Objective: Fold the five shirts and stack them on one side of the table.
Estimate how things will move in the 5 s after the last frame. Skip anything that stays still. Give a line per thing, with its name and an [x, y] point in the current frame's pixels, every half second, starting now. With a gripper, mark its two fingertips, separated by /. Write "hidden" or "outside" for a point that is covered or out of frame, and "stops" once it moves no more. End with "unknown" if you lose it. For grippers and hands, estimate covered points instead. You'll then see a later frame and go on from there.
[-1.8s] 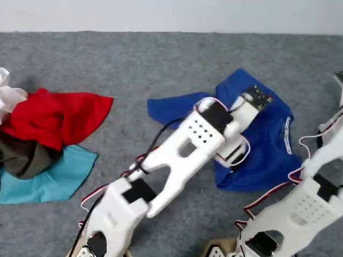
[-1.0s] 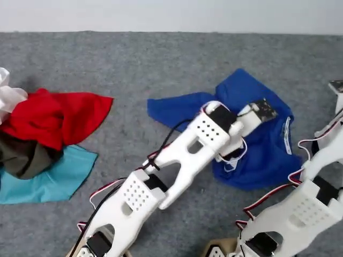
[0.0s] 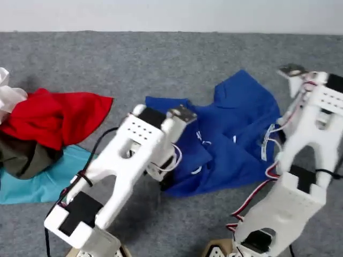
blue printed T-shirt: [223, 135] [222, 135] [222, 135] [221, 135] [224, 135] [226, 135] [229, 134] [232, 134] [232, 133] [231, 133] [226, 132]
left gripper: [160, 187]/[164, 190] [142, 175]/[150, 177] [123, 163]/[136, 164] [105, 150]/[122, 152] [103, 155]/[121, 157] [133, 154]/[149, 158] [170, 152]/[184, 159] [201, 150]/[214, 159] [207, 150]/[219, 159] [207, 149]/[214, 154] [168, 138]/[172, 140]
right gripper: [281, 145]/[278, 132] [275, 140]/[272, 129] [269, 135]/[266, 125] [263, 130]/[260, 122] [270, 130]/[269, 125] [278, 130]/[277, 125] [286, 130]/[285, 125] [293, 130]/[292, 125] [293, 130]/[292, 125] [293, 130]/[292, 125] [291, 131]/[289, 124]

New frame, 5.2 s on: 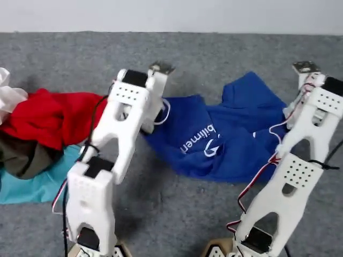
blue printed T-shirt: [223, 132] [212, 141] [211, 141] [211, 141] [217, 140] [236, 137] stops
left gripper: [143, 131]/[147, 133] [120, 187]/[124, 189] [103, 172]/[114, 173] [88, 156]/[105, 157] [88, 156]/[105, 157] [88, 156]/[105, 157] [88, 156]/[105, 157] [89, 157]/[105, 159] [90, 161]/[107, 163] stops
right gripper: [289, 131]/[287, 123] [281, 128]/[279, 118] [275, 127]/[273, 117] [270, 123]/[269, 115] [281, 117]/[279, 112] [303, 115]/[302, 110] [287, 118]/[285, 108] [269, 123]/[266, 111] [257, 137]/[253, 127] [254, 141]/[251, 136] [266, 142]/[264, 137]

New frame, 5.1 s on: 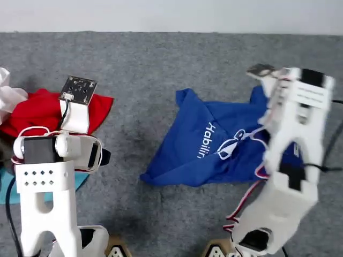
blue printed T-shirt: [237, 138] [240, 147] [241, 152] [240, 153] [240, 154] [240, 154] [238, 154] [237, 154] [237, 154] [236, 153] [223, 152]
left gripper: [90, 161]/[107, 163] [90, 161]/[107, 163] [105, 154]/[122, 157] [144, 136]/[160, 140] [168, 129]/[183, 133] [162, 142]/[174, 148] [137, 143]/[150, 148] [106, 142]/[120, 143] [173, 125]/[189, 128] [174, 135]/[178, 137] [153, 119]/[158, 120]
right gripper: [270, 142]/[267, 138] [296, 186]/[294, 181] [307, 209]/[306, 205] [297, 203]/[295, 198] [288, 198]/[286, 193] [284, 200]/[281, 196] [284, 200]/[281, 196] [281, 198]/[279, 194] [280, 198]/[278, 194] [280, 198]/[278, 194] [278, 197]/[275, 192]

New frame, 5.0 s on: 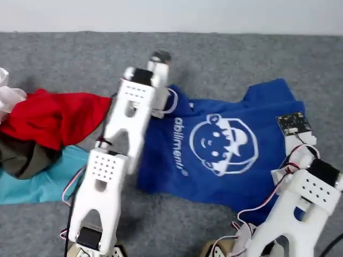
blue printed T-shirt: [223, 152] [192, 149] [193, 149] [193, 149] [193, 149] [195, 149] [199, 148] stops
left gripper: [153, 119]/[158, 120] [111, 131]/[116, 132] [113, 115]/[128, 115] [104, 125]/[129, 121] [96, 138]/[127, 133] [97, 143]/[127, 138] [97, 148]/[127, 142] [97, 151]/[126, 146] [97, 154]/[122, 150] [97, 156]/[118, 154] [99, 157]/[117, 156]
right gripper: [278, 197]/[275, 192] [269, 194]/[267, 190] [266, 181]/[272, 176] [256, 140]/[265, 135] [247, 112]/[256, 107] [252, 116]/[258, 113] [265, 119]/[270, 115] [265, 121]/[272, 115] [258, 116]/[266, 111] [251, 111]/[260, 106] [249, 108]/[257, 103]

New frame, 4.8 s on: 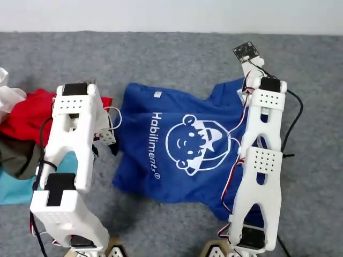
left gripper: [98, 157]/[115, 156] [101, 156]/[118, 157] [104, 155]/[122, 158] [108, 158]/[126, 164] [113, 179]/[132, 192] [115, 186]/[131, 199] [117, 192]/[130, 203] [118, 200]/[130, 210] [120, 198]/[132, 208] [127, 192]/[137, 201] [134, 188]/[141, 195]
right gripper: [247, 109]/[256, 103] [252, 108]/[260, 104] [258, 107]/[264, 104] [264, 107]/[269, 104] [276, 111]/[282, 102] [262, 180]/[265, 167] [256, 211]/[260, 197] [256, 217]/[261, 203] stops

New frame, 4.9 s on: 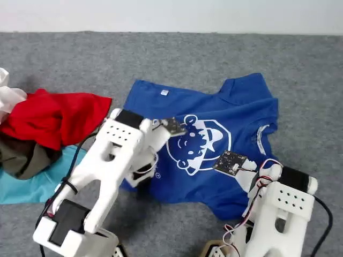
blue printed T-shirt: [202, 146] [202, 146] [202, 146] [202, 146] [202, 145] [202, 145] [202, 144] [202, 144] [203, 139] [205, 133] [203, 136]
left gripper: [134, 188]/[141, 195] [133, 190]/[139, 197] [129, 187]/[136, 197] [128, 185]/[133, 188] [127, 182]/[132, 185] [126, 182]/[130, 184] [125, 183]/[130, 186] [125, 182]/[130, 185] [123, 162]/[128, 165] [117, 163]/[122, 166] [110, 178]/[115, 181]
right gripper: [256, 218]/[262, 203] [256, 218]/[262, 203] [256, 218]/[262, 203] [256, 218]/[261, 204] [254, 218]/[259, 204] [254, 217]/[259, 204] [255, 212]/[258, 205] [255, 208]/[257, 204] [262, 197]/[264, 193] [275, 183]/[277, 179] [281, 202]/[283, 198]

